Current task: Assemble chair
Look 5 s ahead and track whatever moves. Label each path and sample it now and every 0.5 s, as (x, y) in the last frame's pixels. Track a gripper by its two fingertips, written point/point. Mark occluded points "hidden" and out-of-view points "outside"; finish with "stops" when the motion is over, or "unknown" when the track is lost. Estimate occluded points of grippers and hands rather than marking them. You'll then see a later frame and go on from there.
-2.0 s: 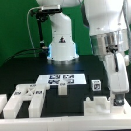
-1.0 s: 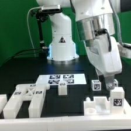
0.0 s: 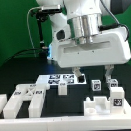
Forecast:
white chair leg: (63, 88) (63, 88) (63, 88) (63, 88) (63, 88) (62, 88) (62, 88) (62, 88) (64, 82) (65, 76) (71, 73)
gripper: (82, 83)/(104, 82) (62, 83)/(85, 81) (56, 84)/(77, 81) (56, 81)/(75, 77) (53, 86)/(72, 84) (52, 88)/(71, 85) (54, 87)/(69, 86) (57, 87)/(65, 86) (60, 83)/(68, 82) (61, 73)/(70, 72) (73, 59)/(83, 58)

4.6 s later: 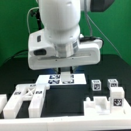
white chair leg: (66, 75) (73, 72) (84, 75) (79, 82) (89, 89) (91, 94) (90, 96) (89, 98) (88, 100) stops
gripper: (61, 73)/(70, 72) (71, 59)/(81, 58) (76, 65)/(86, 64) (72, 69)/(83, 69) (82, 78)/(93, 78) (84, 83)/(95, 83) (83, 86)/(94, 86) (82, 89)/(93, 89) (76, 89)/(99, 89) (73, 87)/(98, 85) (76, 88)/(101, 85)

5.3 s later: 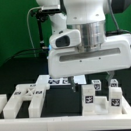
white chair leg: (88, 100) (90, 99) (91, 99) (92, 100) (93, 101) stops
white chair leg: (115, 101) (116, 101) (116, 101) (118, 101) (120, 101) stops
gripper: (78, 91)/(103, 88) (83, 92)/(98, 90) (85, 92)/(96, 91) (86, 93)/(97, 94) (86, 93)/(94, 95) (87, 92)/(90, 95) (83, 94)/(105, 97) (78, 97)/(104, 96) (86, 97)/(97, 97) (86, 95)/(92, 98) (87, 94)/(91, 99)

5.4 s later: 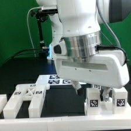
gripper: (82, 95)/(102, 100) (79, 97)/(104, 98) (84, 98)/(101, 98) (88, 97)/(98, 99) (94, 97)/(97, 101) (86, 98)/(101, 102) (81, 100)/(105, 100) (85, 100)/(100, 99) (87, 98)/(97, 100) (93, 96)/(95, 101) (91, 96)/(91, 101)

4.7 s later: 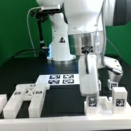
gripper: (93, 96)/(92, 101) (92, 95)/(91, 102) (92, 78)/(93, 85) (90, 79)/(96, 85) (87, 78)/(101, 82) (77, 83)/(101, 83) (71, 86)/(95, 84) (69, 89)/(93, 89) (74, 105)/(97, 105) (77, 111)/(99, 110) (84, 111)/(88, 111)

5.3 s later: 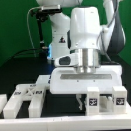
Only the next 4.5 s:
white chair leg: (93, 100) (93, 100) (81, 93) (64, 84) (60, 86) (58, 92) (60, 100) (60, 104) (58, 105) (57, 106)
white chair leg: (120, 99) (119, 99) (106, 93) (89, 84) (85, 85) (81, 91) (83, 99) (83, 103) (81, 105) (80, 106)
white chair seat: (105, 108) (104, 108) (92, 101) (75, 89) (72, 84) (68, 86) (70, 92) (70, 95) stops
gripper: (85, 110)/(86, 110) (85, 110)/(86, 110) (71, 104)/(72, 104) (61, 86)/(62, 86) (53, 80)/(54, 80) (52, 82)/(53, 82) (55, 88)/(56, 88) (53, 91)/(55, 91) (53, 91)/(54, 91) (44, 91)/(63, 92)

